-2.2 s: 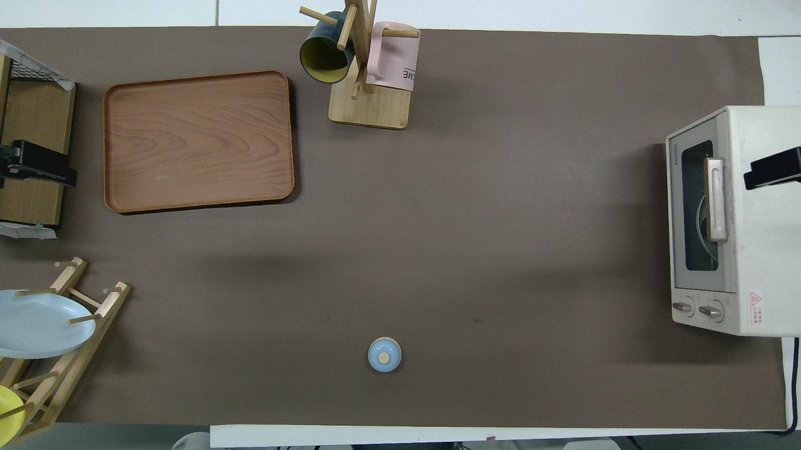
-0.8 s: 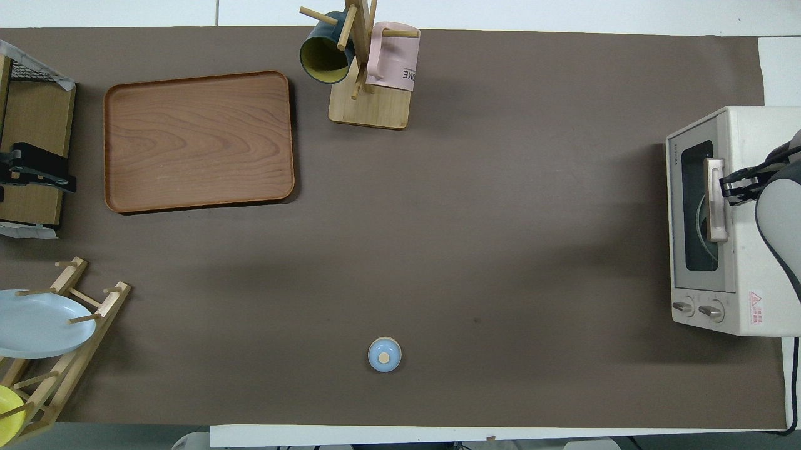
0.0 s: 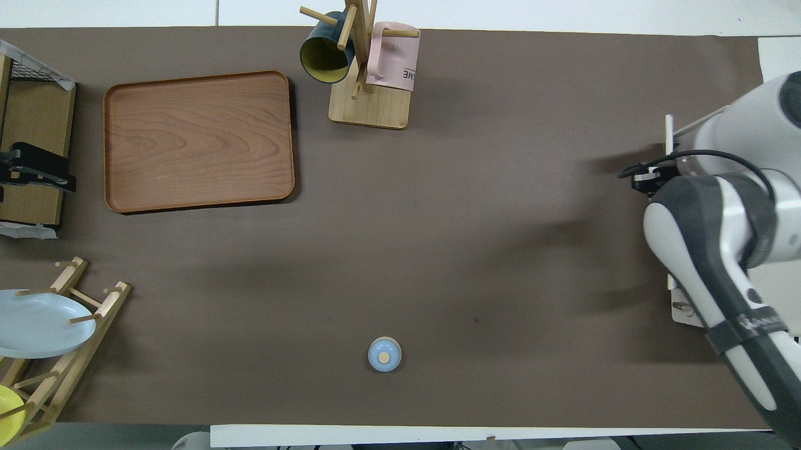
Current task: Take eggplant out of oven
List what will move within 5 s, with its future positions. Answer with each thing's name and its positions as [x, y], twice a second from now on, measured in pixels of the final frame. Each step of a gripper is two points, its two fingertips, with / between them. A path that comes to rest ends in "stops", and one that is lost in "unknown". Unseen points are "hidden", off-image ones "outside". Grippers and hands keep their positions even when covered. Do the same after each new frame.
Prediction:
toaster oven door: [671, 202] [634, 211] stops
pale green plate: hidden [685, 229] [685, 229] [685, 229] [685, 229] [685, 229] [664, 218] [551, 213] [431, 221] [377, 230] [374, 229]
dark purple eggplant: hidden hidden hidden [673, 210] [673, 210] [673, 210] hidden hidden [457, 234] [400, 243] [397, 243]
robot's left gripper: [67, 184]/outside [66, 184]/outside [66, 184]/outside [66, 184]/outside [66, 184]/outside [66, 184]/outside [66, 184]/outside [12, 187]/outside outside [5, 221]/outside [205, 237]/[158, 271]
robot's right gripper: [650, 192]/[650, 192] [588, 190]/[583, 190] [647, 183]/[617, 176] [672, 200]/[646, 191] [668, 198]/[645, 190] [659, 197]/[638, 190] [635, 198]/[630, 197] [502, 189]/[501, 189] [374, 199]/[373, 198] [339, 208]/[323, 195] [444, 178]/[437, 176]

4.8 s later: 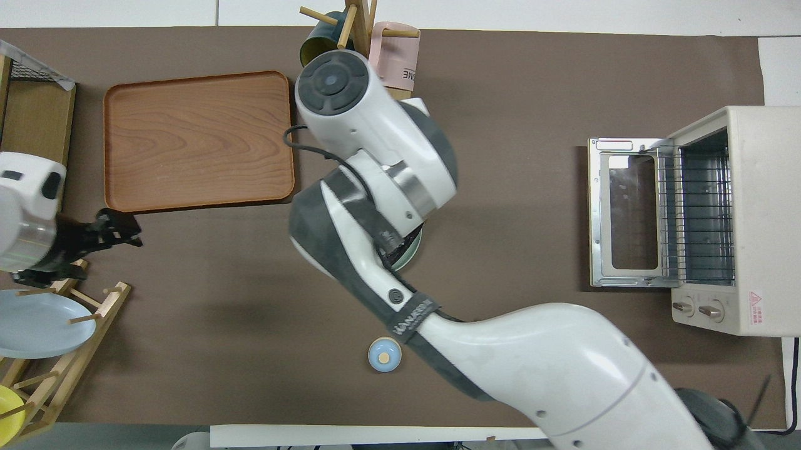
toaster oven door: [631, 212] [631, 212] [632, 212] [639, 209] [669, 205] [701, 204] stops
dark purple eggplant: hidden [397, 243] [397, 242] [397, 241] [396, 243] [355, 231] [300, 217] [244, 202] [189, 188] [178, 160] [188, 147]
robot's left gripper: [132, 239]/[78, 270] [337, 242]/[307, 281] [380, 227]/[380, 271] [386, 232]/[388, 257] [382, 244]/[381, 261] [252, 193]/[241, 208] [234, 188]/[221, 203] [234, 188]/[221, 203] [196, 176]/[179, 186] [177, 147]/[158, 150] [186, 132]/[154, 135]
robot's right gripper: [398, 187]/[377, 177] [530, 199]/[529, 199] [575, 218]/[575, 218] [588, 214]/[588, 214] [697, 212]/[693, 213] [795, 201]/[743, 202] outside/[746, 184] outside/[736, 183] stops

